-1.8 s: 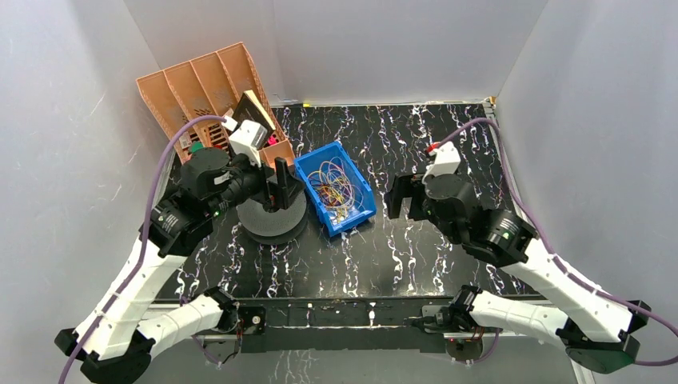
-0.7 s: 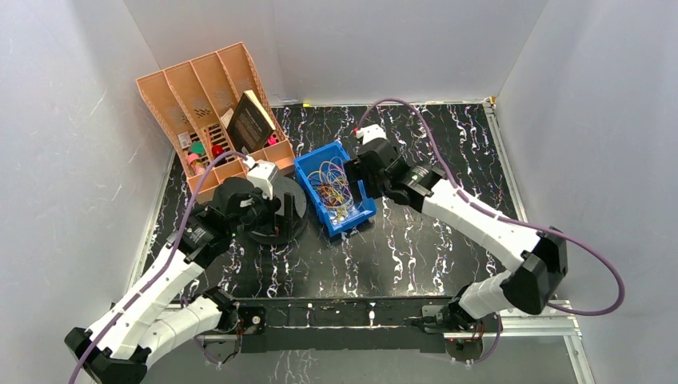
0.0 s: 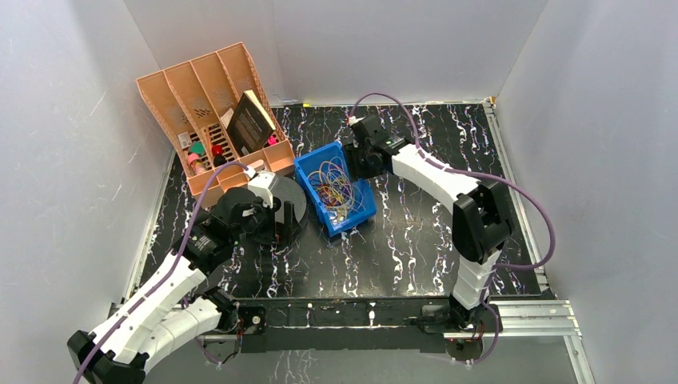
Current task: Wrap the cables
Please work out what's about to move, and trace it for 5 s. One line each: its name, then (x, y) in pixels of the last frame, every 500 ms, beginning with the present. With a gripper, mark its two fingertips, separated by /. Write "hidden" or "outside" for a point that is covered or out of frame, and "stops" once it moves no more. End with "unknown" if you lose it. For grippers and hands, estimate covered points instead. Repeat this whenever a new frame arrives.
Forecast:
blue plastic bin of coloured wires: (335, 188) (339, 184) (351, 178) (387, 172) stops
thin black cable: (334, 186) (338, 182) (349, 176) (386, 171) stops
robot's right gripper: (351, 179)/(367, 175) (357, 177)/(361, 176) (373, 171)/(375, 170) (404, 170)/(407, 170) (407, 168)/(416, 169) (398, 152)/(412, 152) (382, 152)/(394, 152) (377, 162)/(388, 161) (377, 164)/(385, 164) (379, 169)/(382, 169) (379, 164)/(379, 164)

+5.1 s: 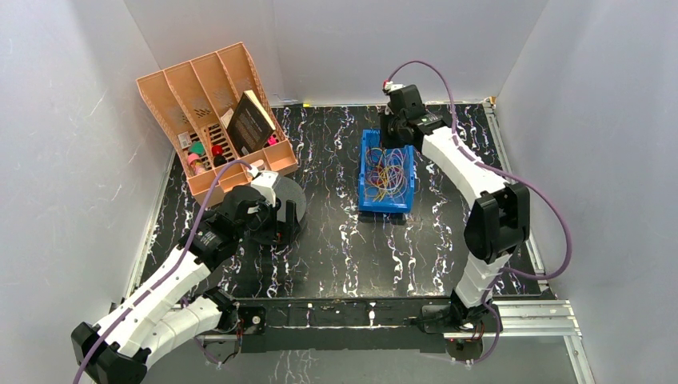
thin black cable: (386, 167) (386, 162) (384, 162) (368, 181) (349, 196) (344, 203) (342, 206) (341, 213) (342, 235) stops
robot's left gripper: (272, 220)/(301, 228) (271, 219)/(301, 227) (273, 219)/(302, 228) (295, 197)/(319, 211) (315, 204)/(332, 220) (329, 223)/(335, 236) (331, 233)/(332, 239) (329, 239)/(329, 240) stops
robot's right gripper: (381, 144)/(381, 144) (386, 132)/(386, 132) (384, 134)/(384, 134) (363, 173)/(363, 173) (355, 190)/(355, 190) (356, 194)/(356, 194) (356, 192)/(356, 192) (361, 190)/(362, 189) (365, 204)/(378, 194) (350, 219)/(361, 206) (330, 224)/(344, 213)

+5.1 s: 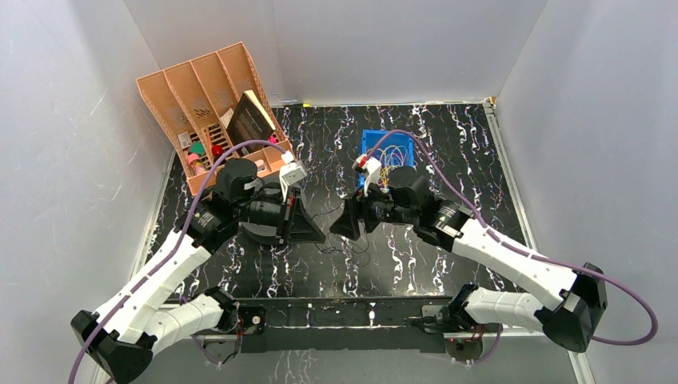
thin black cable: (340, 233) (327, 233) (331, 225) (328, 211) (321, 202) (313, 202) (302, 205) (315, 222) (324, 231) (333, 239) (338, 240)
robot's left gripper: (325, 239)/(325, 240) (322, 228)/(322, 229) (304, 214)/(304, 215) (286, 200)/(287, 202) (262, 185)/(263, 186) (235, 178)/(235, 179) (254, 177)/(255, 178) (301, 178)/(302, 179) (315, 184)/(315, 185) (320, 184)/(320, 184) (321, 184)/(321, 184)
robot's right gripper: (330, 227)/(344, 214) (346, 220)/(363, 214) (372, 219)/(392, 216) (392, 230)/(412, 230) (392, 227)/(419, 232) (409, 225)/(436, 237) (400, 210)/(427, 220) (383, 200)/(406, 200) (363, 212)/(374, 201) (352, 210)/(355, 193) (324, 215)/(334, 203)

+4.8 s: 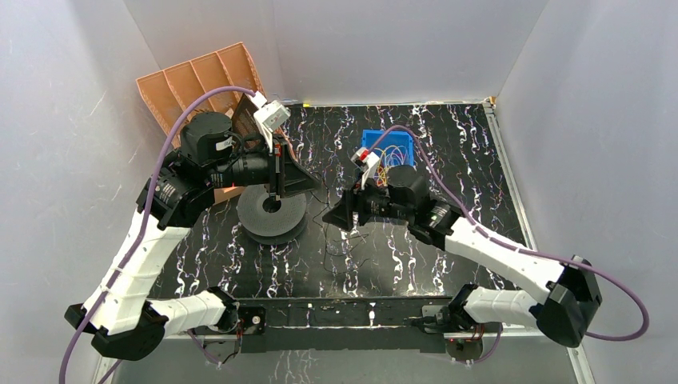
thin black cable: (338, 240) (339, 239) (341, 235) (349, 230) (379, 222) (397, 219) (389, 225) (377, 232) (369, 233) (363, 240) (360, 248)
robot's left gripper: (321, 184)/(321, 184) (321, 184)/(322, 185) (319, 188)/(320, 189) (329, 202)/(330, 203) (336, 206)/(342, 220) (323, 189)/(332, 214) (333, 182)/(341, 206) (348, 191)/(348, 205) (348, 202)/(347, 203) (344, 209)/(344, 209) (335, 216)/(335, 217)
robot's right gripper: (323, 216)/(334, 205) (319, 214)/(330, 207) (340, 196)/(340, 196) (389, 165)/(389, 165) (432, 131)/(432, 131) (437, 113)/(437, 113) (396, 132)/(396, 132) (371, 148)/(371, 148) (374, 158)/(374, 158) (368, 194)/(376, 183) (390, 188)/(401, 181)

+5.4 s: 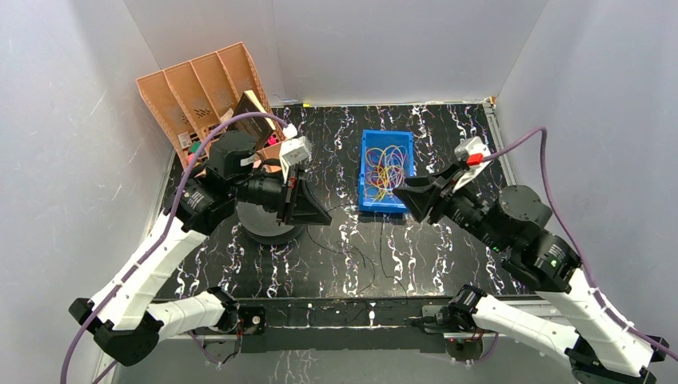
thin black cable: (358, 252) (356, 254) (356, 256) (357, 258) (362, 254) (369, 255) (376, 260) stops
robot's left gripper: (332, 221)/(332, 222) (327, 231)/(327, 232) (327, 237)/(327, 238) (328, 239)/(328, 239) (321, 218)/(332, 237) (285, 195)/(313, 208) (276, 200)/(306, 210) (278, 201)/(305, 214) (277, 188)/(302, 195) (270, 189)/(291, 193) (269, 190)/(273, 191)
robot's right gripper: (391, 187)/(402, 178) (348, 203)/(359, 188) (334, 232)/(340, 220) (332, 232)/(332, 232) (342, 222)/(342, 222) (372, 202)/(372, 202) (392, 207)/(392, 207) (399, 214)/(399, 214) (398, 216)/(398, 216) stops

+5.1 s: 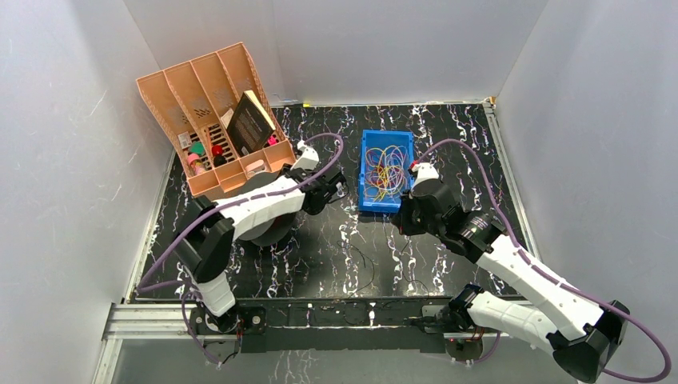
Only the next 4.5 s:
thin black cable: (378, 263) (378, 263) (378, 263) (378, 263) (378, 263) (375, 260) (370, 253) (364, 245) (359, 240) (355, 242)
dark grey spool: (267, 209) (290, 214) (307, 216) (312, 216) (312, 216) (313, 214) stops
robot's left gripper: (268, 188)/(271, 189) (282, 191)/(283, 191) (294, 194)/(295, 194) (294, 195)/(296, 195) (294, 194)/(303, 195) (292, 194)/(306, 196) (297, 194)/(299, 194) stops
robot's right gripper: (394, 219)/(394, 219) (395, 214)/(395, 214) (394, 208)/(394, 208) (394, 207)/(394, 207) (392, 206)/(392, 206) (383, 201)/(383, 201) (363, 185)/(363, 185) (351, 177)/(351, 177) (335, 172)/(335, 172) (327, 179)/(327, 179)

